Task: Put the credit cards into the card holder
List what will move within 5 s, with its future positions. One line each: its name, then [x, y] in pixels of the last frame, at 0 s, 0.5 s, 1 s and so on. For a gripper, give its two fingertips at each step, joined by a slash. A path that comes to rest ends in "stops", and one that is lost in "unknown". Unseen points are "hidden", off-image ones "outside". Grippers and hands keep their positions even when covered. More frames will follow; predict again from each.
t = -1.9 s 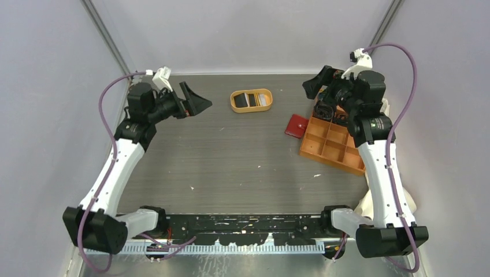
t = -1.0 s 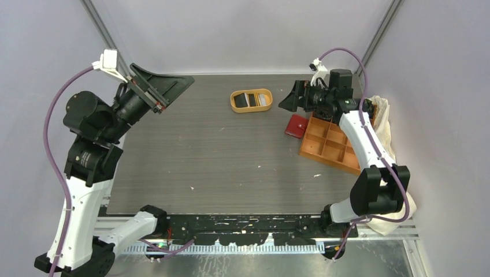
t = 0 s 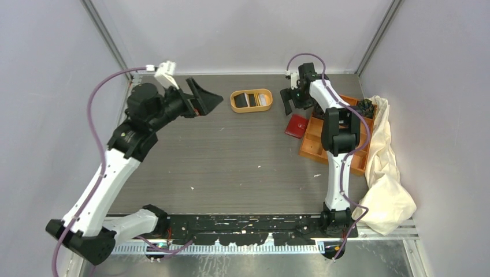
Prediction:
red card holder: [297, 126] [295, 132] [273, 161] [264, 171] stops
robot's left gripper: [204, 99]/[221, 96] [201, 103]/[221, 109] stops
robot's right gripper: [288, 114]/[304, 109] [289, 124]/[299, 121] [267, 151]/[272, 148] [259, 164]/[262, 148] [273, 177]/[268, 163] [267, 176]/[264, 168] [266, 176]/[263, 167] [266, 174]/[263, 167] [266, 173]/[264, 169] [266, 171]/[265, 168] [269, 175]/[266, 167]

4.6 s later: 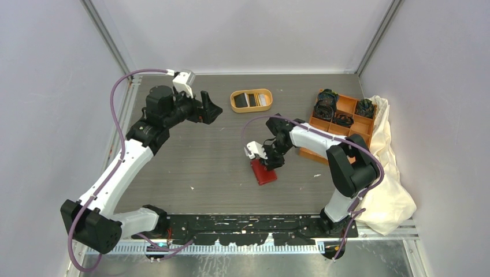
red card holder: [263, 171] [264, 171] [264, 171] [263, 171] [261, 170] [259, 169] [257, 169] stops
robot's left gripper: [204, 104]/[222, 109] [204, 104]/[222, 109] [204, 104]/[222, 109] [205, 104]/[222, 109] [211, 110]/[227, 113] [212, 132]/[226, 129] [228, 164]/[243, 160] [231, 170]/[245, 166] [235, 172]/[236, 172] stops
robot's right gripper: [267, 170]/[266, 167] [269, 175]/[266, 167] [267, 170]/[267, 169] [266, 165]/[265, 164] [263, 160]/[263, 160] [260, 158]/[260, 157] [258, 155]/[258, 155] [258, 156]/[258, 156] [269, 151]/[270, 147] [268, 162]/[268, 159] [260, 168]/[261, 167]

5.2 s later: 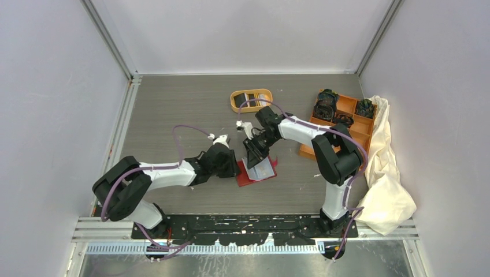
robot's left gripper: [235, 171]/[240, 171] [228, 169]/[235, 169] [244, 174]/[247, 174] [244, 176]/[246, 176] [245, 175]/[247, 175] [245, 175]/[248, 175] [246, 175]/[251, 175] [244, 176]/[252, 176] [244, 174]/[252, 173] [237, 174]/[245, 173] [233, 170]/[241, 170]
robot's right gripper: [249, 167]/[250, 166] [245, 168]/[247, 168] [251, 161]/[253, 160] [265, 162]/[268, 161] [268, 165]/[272, 164] [265, 166]/[269, 166] [259, 163]/[261, 163] [253, 164]/[255, 166] [250, 168]/[252, 169] [256, 165]/[258, 164] [261, 189]/[259, 172]

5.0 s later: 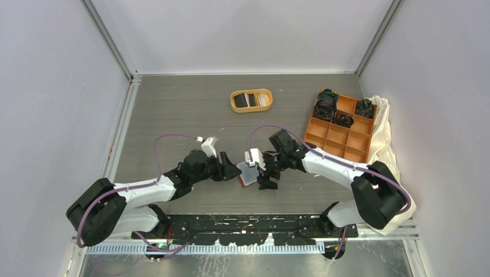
yellow oval card tray: [251, 100] [251, 100] [251, 100] [251, 100] [251, 100] [251, 100] [251, 100] [251, 100] [251, 100] [252, 101] [257, 117]
black credit card: [252, 99] [252, 99] [252, 99] [252, 99] [252, 99] [252, 99] [252, 99] [252, 99] [252, 99] [253, 100] [257, 117]
robot's left gripper: [232, 170]/[241, 170] [231, 172]/[239, 172] [231, 171]/[239, 171] [231, 171]/[239, 170] [243, 161]/[245, 160] [255, 162]/[256, 161] [235, 137]/[245, 140] [205, 101]/[217, 98] [200, 110]/[213, 108] stops
robot's right gripper: [260, 188]/[257, 170] [254, 182]/[252, 164] [254, 179]/[254, 162] [255, 176]/[255, 160] [257, 172]/[259, 157] [268, 160]/[273, 145] [269, 142]/[281, 128] [255, 95]/[266, 91] [252, 98]/[262, 98] [253, 107]/[258, 107] [261, 131]/[264, 131]

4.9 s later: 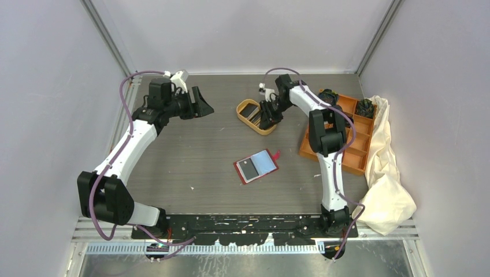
yellow oval card tray: [256, 116] [261, 123] [261, 123] [261, 125] [258, 131] [252, 130] stops
black credit card: [256, 116] [261, 123] [261, 123] [261, 125] [259, 131] [253, 130] stops
robot's left gripper: [201, 112]/[213, 110] [205, 113]/[216, 110] [203, 124]/[214, 121] [187, 136]/[201, 136] [181, 142]/[196, 143] stops
robot's right gripper: [260, 129]/[263, 129] [275, 133]/[279, 131] [271, 119]/[278, 114] [269, 121]/[270, 118] [258, 123]/[258, 122] [243, 122]/[242, 112] [253, 110]/[265, 103] [244, 126]/[258, 126] [244, 129]/[260, 127] [240, 126]/[249, 128] [238, 128]/[246, 132]

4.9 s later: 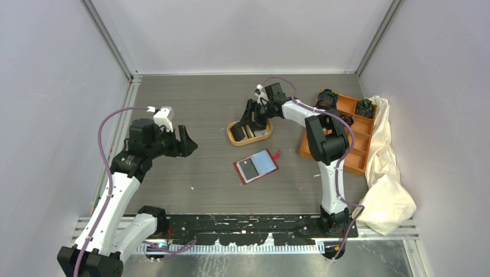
black credit card: [250, 130] [251, 130] [253, 128] [255, 127] [259, 123] [262, 121] [258, 130] [250, 142] [246, 150] [243, 152] [239, 151]
robot's left gripper: [182, 143]/[197, 145] [182, 143]/[197, 145] [181, 143]/[196, 145] [182, 143]/[196, 144] [182, 143]/[196, 144] [188, 143]/[201, 144] [218, 156]/[225, 156] [233, 153]/[239, 153] [234, 147]/[237, 147] [238, 147]/[238, 147] [233, 145]/[233, 145]
robot's right gripper: [238, 126]/[247, 130] [236, 129]/[245, 133] [243, 125]/[250, 129] [250, 127]/[252, 128] [258, 122]/[258, 123] [262, 115]/[262, 116] [259, 131]/[260, 131] [245, 141]/[245, 142] [241, 148]/[242, 148] [243, 155]/[244, 155] [245, 161]/[245, 161]

